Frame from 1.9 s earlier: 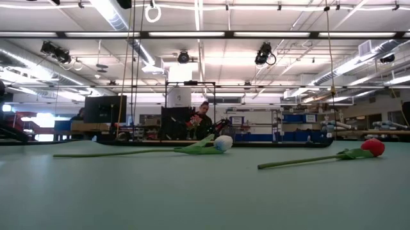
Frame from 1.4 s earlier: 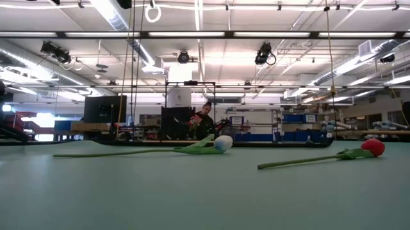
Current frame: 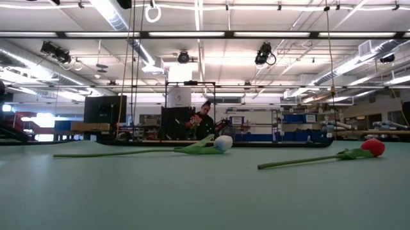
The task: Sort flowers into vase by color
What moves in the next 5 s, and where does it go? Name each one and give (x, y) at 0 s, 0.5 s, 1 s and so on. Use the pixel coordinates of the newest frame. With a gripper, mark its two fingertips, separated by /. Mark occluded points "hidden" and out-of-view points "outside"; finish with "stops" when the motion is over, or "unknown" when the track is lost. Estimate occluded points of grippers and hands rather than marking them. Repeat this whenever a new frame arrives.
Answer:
robot's right gripper: outside outside outside outside outside outside outside outside outside (234, 23)/(246, 54) (266, 111)/(299, 129)

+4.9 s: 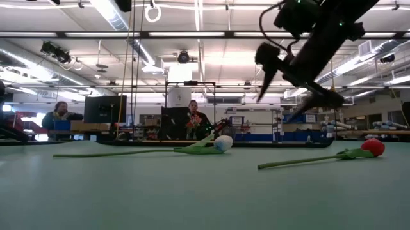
white and blue tulip: (154, 149) (154, 149) (154, 149) (154, 149) (154, 149) (166, 149) (180, 120) (195, 72) (210, 24) (214, 14) (245, 12)
robot's left gripper: outside outside outside (160, 86)/(166, 71) (168, 147)/(175, 140) (174, 157)/(177, 158) (187, 114)/(187, 114) (210, 27)/(210, 26) (225, 10)/(225, 9) (229, 5)/(229, 4) (229, 11)/(230, 6)
robot's right gripper: (256, 102)/(285, 122) (279, 115)/(319, 131) (256, 104)/(287, 125) (261, 104)/(295, 126) (265, 94)/(298, 118) (272, 96)/(307, 120) (250, 52)/(272, 82) outside/(242, 15) outside/(232, 22) outside/(228, 12) (227, 4)/(227, 5)

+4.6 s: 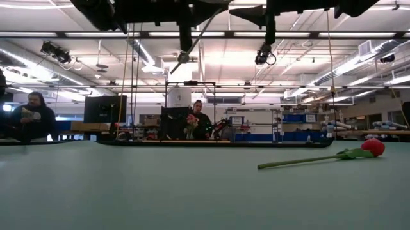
white and blue tulip: (214, 14) (252, 11) (290, 8) (313, 6) hidden hidden hidden hidden hidden hidden hidden
robot's left gripper: (229, 5)/(229, 4) (229, 14)/(230, 6) (203, 0)/outside outside stops
robot's right gripper: outside/(229, 12) (227, 6)/(227, 8) outside outside outside outside outside outside outside outside outside

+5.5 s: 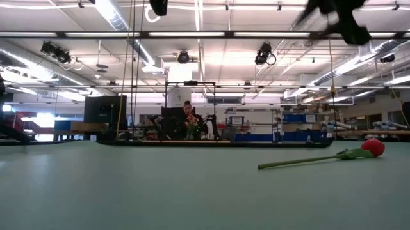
red tulip: (333, 156) (333, 156) (333, 156) (332, 157) (323, 111) (320, 33) hidden hidden hidden hidden hidden
robot's right gripper: (292, 26)/(303, 43) (327, 108)/(352, 112) (343, 147)/(370, 146) (351, 161)/(364, 161) (298, 105)/(300, 105) (289, 13)/(289, 14) outside outside outside outside outside

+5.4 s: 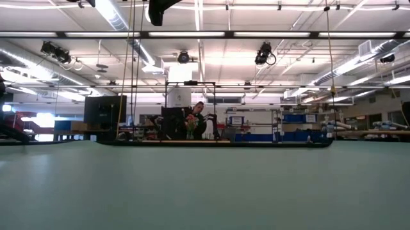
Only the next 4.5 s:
robot's left gripper: outside outside outside outside outside outside outside outside (149, 23)/(149, 22) (127, 42)/(127, 42)
robot's right gripper: outside outside outside outside outside outside outside outside outside (299, 27)/(299, 27)

